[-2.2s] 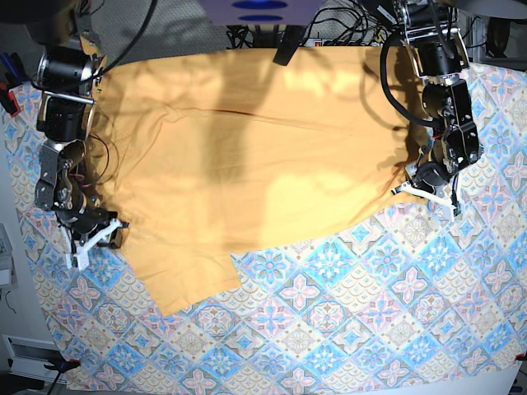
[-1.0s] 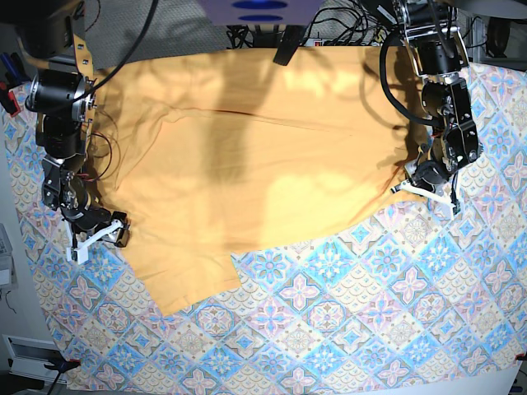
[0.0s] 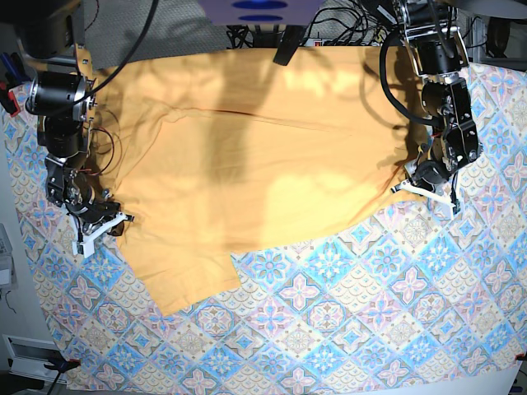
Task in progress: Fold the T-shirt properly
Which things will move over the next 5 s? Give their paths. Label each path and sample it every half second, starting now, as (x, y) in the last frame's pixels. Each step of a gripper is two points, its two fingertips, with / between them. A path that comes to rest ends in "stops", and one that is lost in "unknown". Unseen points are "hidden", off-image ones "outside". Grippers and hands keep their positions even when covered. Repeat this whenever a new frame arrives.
yellow T-shirt: (245, 157) (245, 157) (243, 151) (234, 135) (228, 127) (222, 119) (218, 114) (217, 112) stops
robot's left gripper: (407, 181)/(406, 181) (407, 179)/(406, 179) (421, 183)/(420, 184) (418, 159)/(417, 159) (409, 135)/(408, 135) (404, 125)/(403, 125) (403, 122)/(402, 122) (402, 117)/(401, 117) (391, 114)/(390, 115) (397, 115)/(385, 117) (398, 124)/(386, 126)
robot's right gripper: (123, 223)/(122, 223) (114, 231)/(113, 231) (97, 217)/(96, 217) (84, 201)/(83, 201) (76, 182)/(76, 182) (60, 167)/(59, 167) (60, 154)/(59, 154) (51, 147)/(51, 147) (54, 137)/(53, 137) (54, 138)/(53, 138) (45, 148)/(34, 146)

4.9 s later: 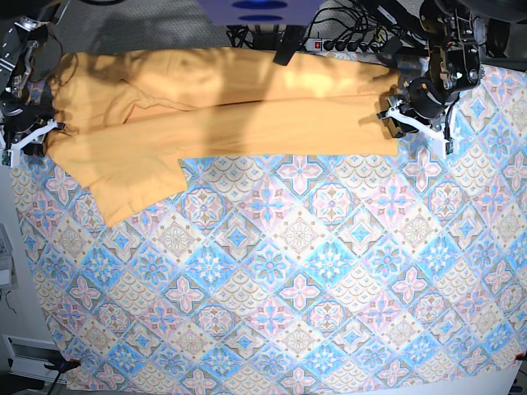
yellow T-shirt: (214, 112) (214, 112) (214, 112) (215, 111) (215, 111) (220, 107) (223, 105) stops
robot's left gripper: (398, 123)/(386, 125) (398, 124)/(386, 126) (398, 124)/(386, 126) (398, 124)/(386, 126) (398, 124)/(386, 126) (399, 131)/(387, 133) (400, 133)/(388, 135) (400, 133)/(387, 135) (423, 119)/(409, 123) (407, 111)/(394, 115) (414, 106)/(385, 115)
robot's right gripper: (47, 146)/(37, 144) (75, 187)/(61, 185) (100, 200)/(87, 198) (116, 193)/(103, 193) (112, 195)/(111, 195) (71, 162)/(70, 162) (66, 125)/(65, 125) (80, 134)/(66, 135) (153, 120)/(139, 129) (160, 115)/(146, 124) (159, 115)/(146, 124)

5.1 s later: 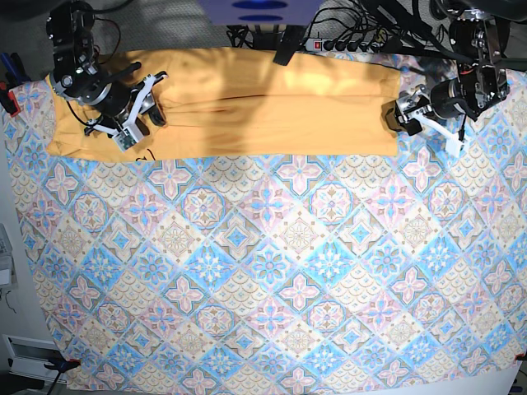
yellow T-shirt: (224, 104) (224, 104) (224, 104) (224, 104) (224, 104) (224, 104) (224, 104) (224, 104) (223, 104) (210, 101) (228, 102)
robot's left gripper: (413, 107)/(385, 115) (396, 108)/(367, 114) (384, 108)/(361, 113) (381, 112)/(372, 114) (407, 120)/(399, 122) (403, 109)/(373, 118) (393, 106)/(365, 117) (387, 108)/(374, 112) (366, 106)/(352, 109) (342, 93)/(329, 95) (370, 109)/(365, 111)

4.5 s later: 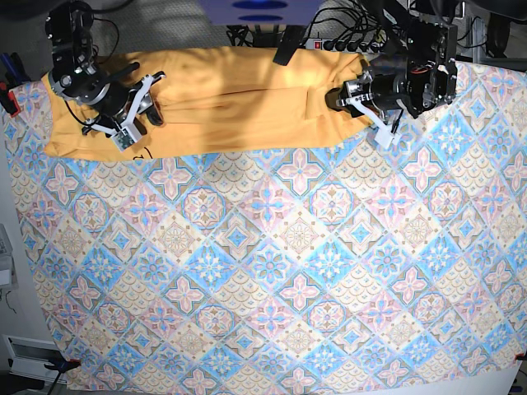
yellow T-shirt: (210, 101) (228, 102) (250, 105) (249, 107) (231, 105) (226, 105) stops
robot's left gripper: (342, 93)/(329, 95) (370, 109)/(365, 111) (411, 129)/(406, 131) (392, 150)/(386, 151) (310, 125)/(304, 125) (299, 125)/(280, 122) (338, 136)/(311, 134) (369, 122)/(345, 127) (378, 119)/(352, 122) (360, 114)/(334, 118) (337, 109)/(324, 110)

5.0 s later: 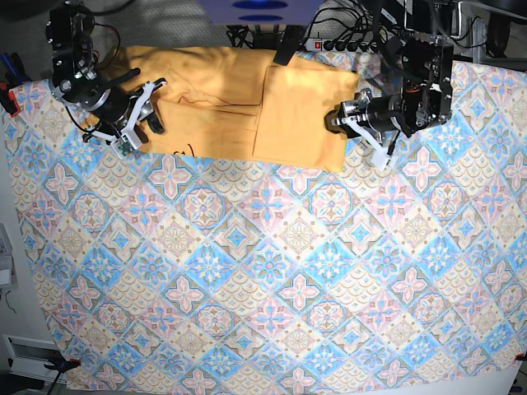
yellow T-shirt: (226, 105) (236, 107) (245, 109) (274, 114) (279, 115) stops
robot's left gripper: (337, 109)/(324, 110) (330, 107)/(325, 107) (352, 129)/(348, 130) (384, 150)/(380, 151) (390, 154)/(386, 155) stops
robot's right gripper: (158, 122)/(145, 131) (158, 122)/(145, 131) (158, 122)/(145, 131) (156, 114)/(141, 123) (152, 99)/(136, 109) (150, 89)/(133, 95) (165, 72)/(151, 75) (175, 74)/(162, 75) (178, 73)/(164, 75) (194, 76)/(181, 80) (189, 81)/(187, 81)

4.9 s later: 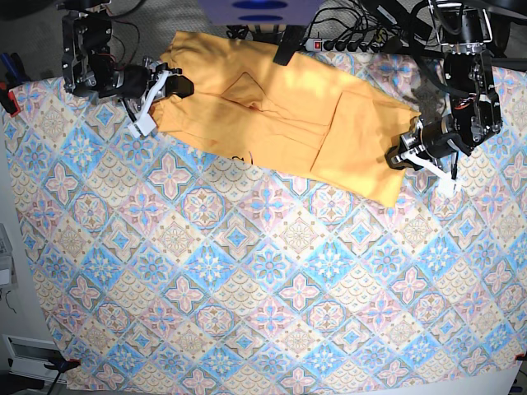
yellow T-shirt: (281, 115) (278, 122) (276, 129) (277, 133) (286, 134) (297, 134) (307, 134) (316, 134) (318, 133) stops
robot's left gripper: (389, 154)/(385, 155) (379, 144)/(375, 146) (364, 141)/(360, 142) (345, 137)/(341, 139) (343, 131)/(339, 132) (364, 119)/(354, 123) (366, 121)/(357, 125) (367, 121)/(357, 126) (368, 120)/(358, 124) (386, 122)/(375, 127) (385, 122)/(374, 127)
robot's right gripper: (190, 81)/(187, 82) (178, 121)/(176, 121) (178, 143)/(176, 144) (229, 145)/(227, 146) (259, 154)/(257, 155) (293, 166)/(292, 167) (302, 157)/(301, 159) (340, 158)/(339, 160) (349, 144)/(345, 147) (348, 134)/(346, 135) (348, 129)/(347, 130)

